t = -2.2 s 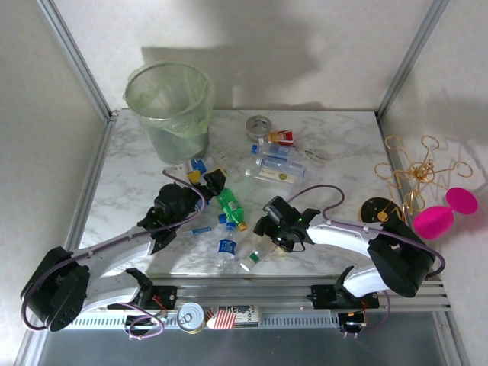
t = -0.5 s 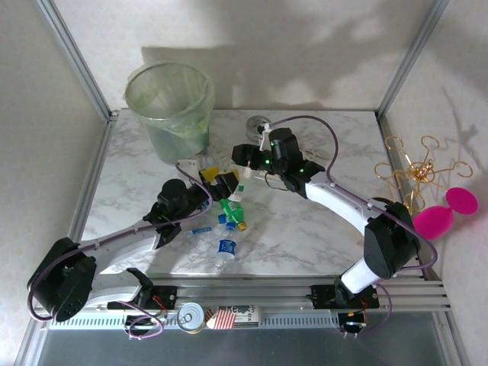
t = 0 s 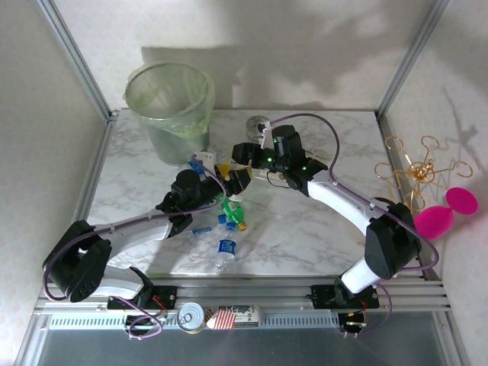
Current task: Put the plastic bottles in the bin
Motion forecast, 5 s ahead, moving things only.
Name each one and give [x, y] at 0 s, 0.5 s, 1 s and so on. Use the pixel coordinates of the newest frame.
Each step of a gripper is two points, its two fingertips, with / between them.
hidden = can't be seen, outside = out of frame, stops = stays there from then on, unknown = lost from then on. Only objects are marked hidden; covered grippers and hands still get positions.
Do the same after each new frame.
clear bottle with green label: [240, 174] [240, 174] [238, 174] [222, 141] [181, 85] [167, 79] [175, 108] [178, 131] stops
robot's left gripper: [236, 165]/[251, 169] [241, 165]/[251, 168] [240, 167]/[251, 170] [226, 140]/[239, 143] [161, 63]/[178, 60] [159, 75]/[174, 70] [154, 86]/[179, 77] [168, 98]/[194, 91] [200, 155]/[220, 150] [201, 168]/[222, 162] [201, 167]/[222, 162]
robot's right gripper: [232, 152]/[243, 154] [233, 151]/[245, 153] [247, 151]/[264, 155] [259, 164]/[279, 168] [258, 174]/[277, 179] [259, 174]/[277, 179] [260, 177]/[279, 180] [263, 162]/[287, 163] [261, 168]/[285, 160] [261, 174]/[282, 164] [261, 187]/[283, 178]

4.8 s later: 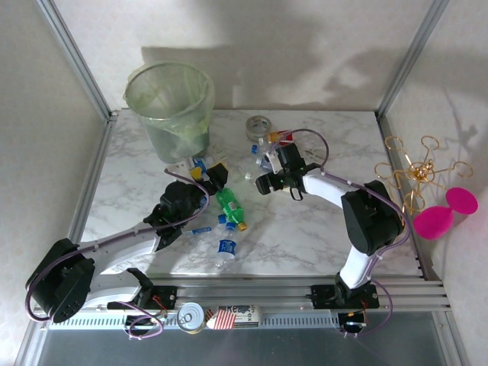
clear bottle with cream label: [276, 181] [273, 188] [269, 188] [264, 182] [252, 166] [239, 170] [239, 170] [230, 153] [183, 88] [165, 68] [168, 89]
robot's left gripper: [201, 168]/[221, 163] [201, 167]/[221, 162] [200, 168]/[220, 162] [205, 166]/[224, 159] [224, 167]/[239, 160] [232, 166]/[243, 160] [235, 166]/[242, 161] [222, 144]/[230, 138] [174, 73]/[186, 67] [150, 61]/[164, 54] [146, 78]/[170, 67]
robot's right gripper: [261, 185]/[283, 175] [260, 191]/[282, 182] [264, 196]/[281, 188] [266, 194]/[277, 188] [248, 178]/[258, 172] [236, 183]/[245, 175] [235, 184]/[247, 174] [238, 185]/[254, 170] [241, 188]/[260, 174] [244, 188]/[265, 177] [245, 189]/[266, 178]

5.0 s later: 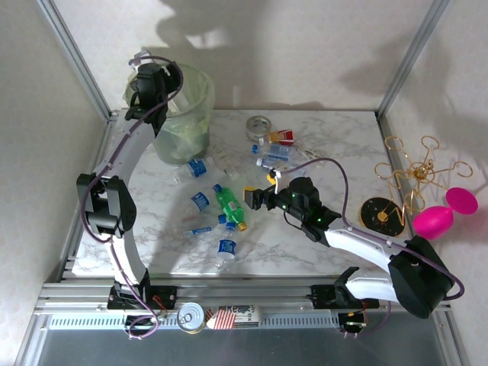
water bottle with dark blue label: [226, 246] [226, 246] [226, 246] [227, 246] [228, 246] [227, 247] [228, 244] [216, 183] [185, 99] [167, 76] [176, 100]
robot's left gripper: [146, 78]/[170, 67] [135, 76]/[162, 62] [163, 132]/[187, 124] [207, 203]/[229, 199] [217, 245]/[243, 249] [215, 251]/[235, 254] [219, 248]/[234, 251] [210, 190]/[225, 188] [182, 108]/[198, 102] [162, 85]/[177, 78] [167, 93]/[188, 86]
robot's right gripper: [245, 189]/[266, 178] [246, 189]/[267, 179] [248, 181]/[272, 176] [255, 176]/[279, 176] [259, 176]/[283, 177] [260, 175]/[284, 176] [260, 176]/[284, 177] [260, 176]/[284, 177] [260, 177]/[284, 177] [263, 177]/[287, 178] [264, 177]/[289, 178]

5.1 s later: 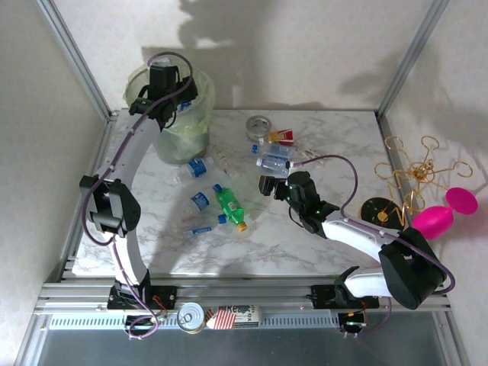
bluish bottle with white cap: [281, 165] [281, 165] [281, 165] [279, 168] [273, 174] [267, 177] [263, 174] [252, 172] [241, 169] [226, 155] [208, 133]
robot's left gripper: [166, 91]/[189, 84] [181, 97]/[210, 92] [207, 150]/[231, 147] [201, 167]/[223, 161] [200, 166]/[222, 160] [199, 167]/[220, 159] [199, 167]/[219, 158] [211, 163]/[228, 155] [223, 161]/[240, 154] [228, 159]/[239, 154] [225, 157]/[234, 153]
robot's right gripper: [265, 177]/[289, 178] [271, 173]/[296, 174] [271, 160]/[296, 157] [270, 162]/[292, 157] [267, 180]/[287, 176] [263, 187]/[280, 183] [263, 188]/[273, 185] [250, 173]/[259, 169] [235, 185]/[241, 179] [234, 186]/[239, 180] [231, 190]/[241, 179]

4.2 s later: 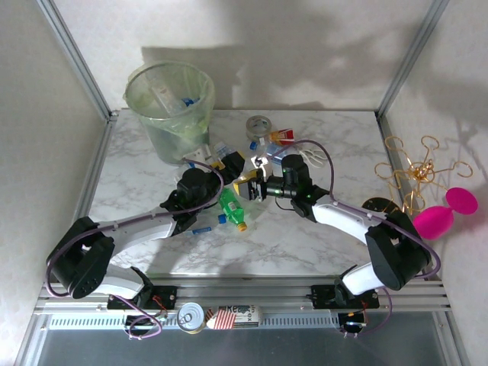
bluish bottle with white cap: [237, 168] [219, 146] [200, 124] [175, 95] [155, 88] [158, 99] [161, 108] [162, 114] stops
clear bottle with blue cap and pale blue label: [271, 152] [271, 152] [271, 152] [271, 152] [271, 152] [271, 152] [271, 152] [271, 152] [271, 153] [269, 157] [266, 164]
robot's left gripper: [224, 161]/[240, 153] [229, 159]/[238, 154] [215, 144]/[224, 140] [166, 82]/[177, 76] [131, 75]/[144, 68] [128, 91]/[152, 76] [128, 90]/[152, 75] [188, 136]/[211, 129] [200, 167]/[220, 160] stops
robot's right gripper: [234, 185]/[240, 179] [233, 187]/[239, 180] [232, 191]/[245, 176] [236, 189]/[253, 176] [239, 188]/[258, 176] [241, 189]/[261, 178] [244, 185]/[266, 176] [260, 161]/[283, 155] [263, 149]/[285, 144] [259, 153]/[280, 147] [257, 160]/[278, 154]

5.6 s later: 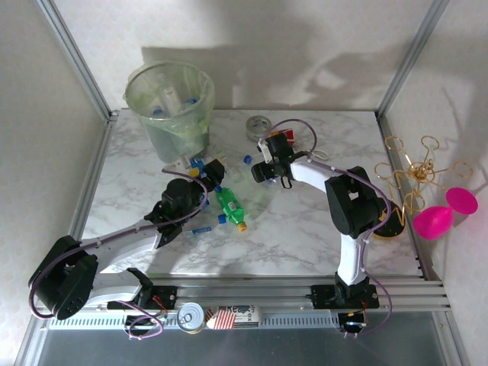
clear bottle with blue cap and pale blue label: [262, 172] [263, 171] [265, 170] [257, 169] [238, 167] [225, 165] [222, 164] [196, 128] [166, 88] [158, 87] [163, 102]
robot's left gripper: [198, 168]/[217, 160] [198, 168]/[217, 160] [199, 169]/[217, 160] [206, 167]/[224, 159] [218, 159]/[235, 152] [221, 159]/[231, 154] [220, 158]/[229, 153] [195, 119]/[206, 114] [147, 71]/[162, 65] [142, 80]/[157, 75] [140, 90]/[167, 82]
robot's right gripper: [257, 173]/[275, 166] [259, 176]/[278, 167] [262, 179]/[277, 173] [256, 173]/[267, 167] [228, 178]/[237, 169] [221, 181]/[230, 171] [221, 182]/[234, 169] [225, 184]/[243, 168] [238, 178]/[261, 167] [239, 178]/[263, 168] [242, 178]/[266, 168]

